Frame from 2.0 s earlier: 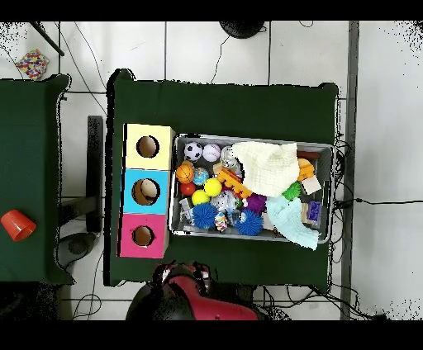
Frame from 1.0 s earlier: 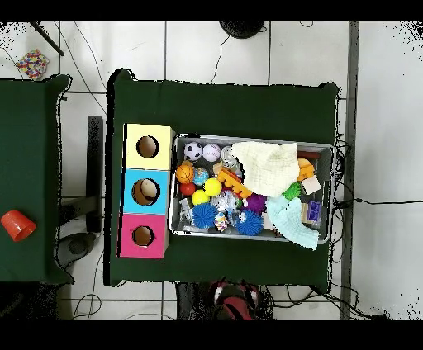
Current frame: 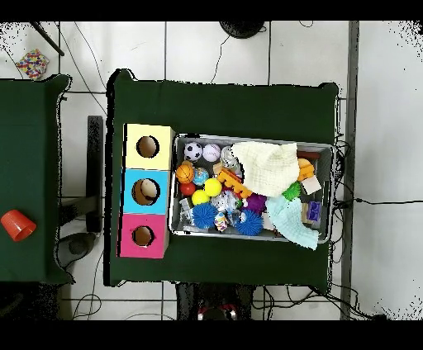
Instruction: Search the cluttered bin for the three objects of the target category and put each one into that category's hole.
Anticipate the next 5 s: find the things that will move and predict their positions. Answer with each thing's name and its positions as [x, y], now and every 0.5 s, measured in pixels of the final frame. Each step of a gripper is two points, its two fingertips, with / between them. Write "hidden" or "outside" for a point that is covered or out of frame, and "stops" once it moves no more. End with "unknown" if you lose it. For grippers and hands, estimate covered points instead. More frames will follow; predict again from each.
gripper: [213, 301]/[226, 299] [202, 303]/[214, 300] [198, 304]/[211, 301] [199, 300]/[211, 297] [201, 289]/[214, 287] [209, 279]/[221, 276] [222, 271]/[234, 269] [222, 264]/[234, 262] [218, 268]/[229, 266] [224, 258]/[236, 257] [229, 262]/[241, 261]

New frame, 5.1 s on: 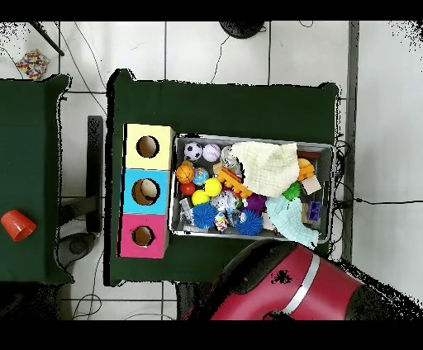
gripper: [230, 263]/[242, 262] [234, 262]/[246, 262] [242, 272]/[254, 272] [242, 274]/[254, 274] [244, 260]/[257, 260] [242, 256]/[256, 256] [235, 252]/[249, 253] [232, 249]/[245, 249] [231, 249]/[244, 249] [228, 257]/[240, 258] [225, 265]/[237, 265]

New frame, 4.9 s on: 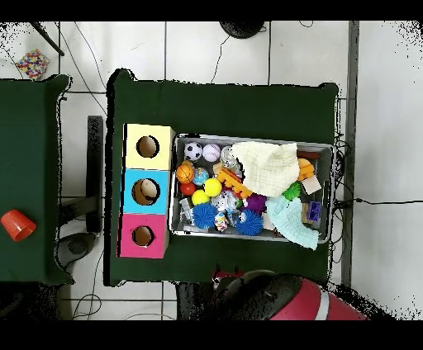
gripper: [225, 264]/[237, 264] [223, 272]/[235, 272] [225, 272]/[236, 272] [228, 266]/[240, 266] [238, 254]/[250, 254] [238, 251]/[251, 251] [234, 246]/[247, 247] stops

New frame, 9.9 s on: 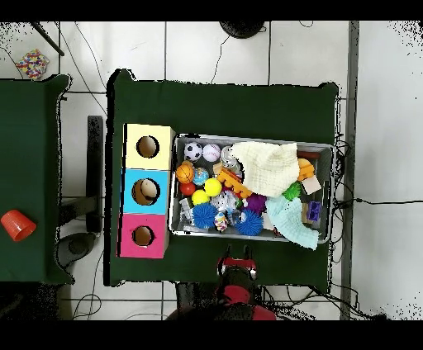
gripper: [236, 246]/[249, 246] [236, 246]/[249, 246] [236, 246]/[249, 246] [236, 246]/[249, 246] [236, 246]/[249, 246] [235, 247]/[247, 248] [230, 255]/[242, 256] [227, 261]/[239, 261] [225, 261]/[237, 261] [224, 256]/[237, 256] [224, 254]/[237, 253]

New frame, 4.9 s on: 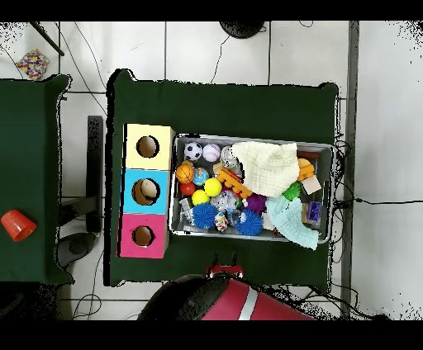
gripper: [224, 254]/[237, 253] [225, 252]/[237, 253] [222, 252]/[234, 252] [228, 254]/[240, 254] [234, 254]/[246, 256] [232, 254]/[245, 255] [229, 254]/[241, 255] [227, 253]/[239, 254] [225, 256]/[237, 256] stops

